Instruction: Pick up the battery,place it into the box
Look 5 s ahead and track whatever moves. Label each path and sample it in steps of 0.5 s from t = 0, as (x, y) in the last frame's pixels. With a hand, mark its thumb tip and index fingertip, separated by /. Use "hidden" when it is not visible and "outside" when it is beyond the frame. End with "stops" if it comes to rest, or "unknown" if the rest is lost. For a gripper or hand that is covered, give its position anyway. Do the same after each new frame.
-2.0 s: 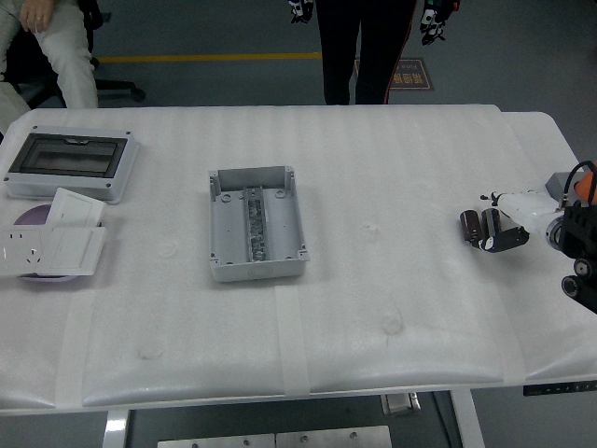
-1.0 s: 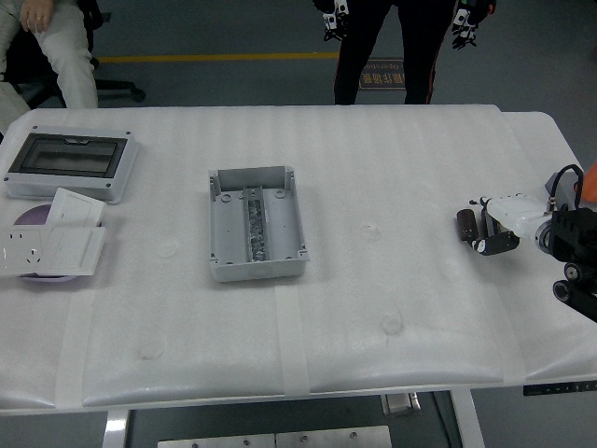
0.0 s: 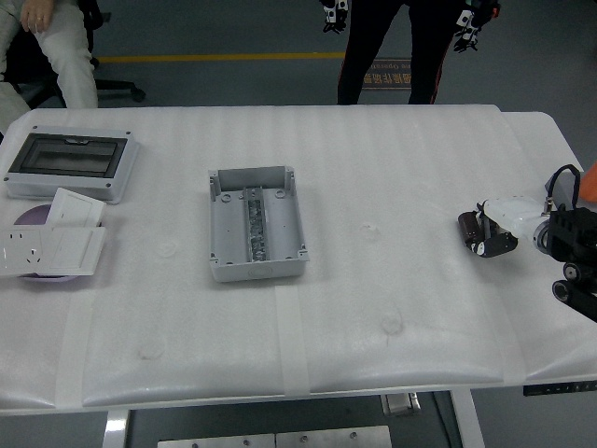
dark cylindrical battery: (470, 228) (469, 224) (409, 175) (271, 202) (258, 235) (283, 239) stops
dark cylindrical battery: (491, 229) (488, 242) (480, 238) (481, 238) (481, 238) hidden (481, 238) (481, 239) (481, 244) (479, 241) (477, 237)
white five-fingered robot hand: (467, 244)/(471, 212) (470, 241)/(470, 207) (409, 193)/(411, 156) (273, 224)/(271, 181) (254, 237)/(247, 175) (356, 199)/(363, 147) (463, 222)/(474, 175) (471, 248)/(482, 197) (465, 257)/(478, 208) stops

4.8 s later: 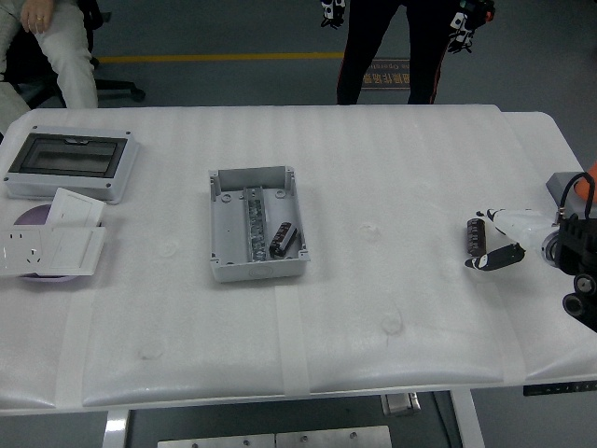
dark cylindrical battery: (477, 237) (477, 237) (477, 237) (472, 236) (394, 188) (310, 205) (260, 220) (260, 231) (258, 240) stops
white five-fingered robot hand: (465, 263)/(477, 214) (467, 253)/(479, 203) (474, 255)/(478, 217) (475, 256)/(475, 217) (396, 210)/(396, 166) (314, 228)/(308, 181) (265, 240)/(257, 187) (277, 232)/(275, 173) (329, 198)/(343, 141) (401, 159)/(433, 106) (451, 138)/(488, 88)
gloved human hand on the left: (342, 21)/(335, 29) (342, 21)/(336, 28) (341, 21)/(334, 28) (342, 22)/(335, 30) (343, 21)/(336, 29) (342, 21)/(335, 29) (334, 23)/(327, 30) (318, 29)/(311, 37) (303, 38)/(294, 52) (283, 87)/(265, 113) (285, 206)/(273, 236)
gloved human hand on the right: (450, 37)/(450, 52) (451, 36)/(451, 51) (449, 36)/(448, 51) (451, 35)/(451, 50) (451, 35)/(451, 49) (449, 33)/(449, 48) (444, 32)/(444, 46) (436, 35)/(436, 49) (434, 64)/(435, 77) (442, 87)/(444, 97) (414, 66)/(417, 77)

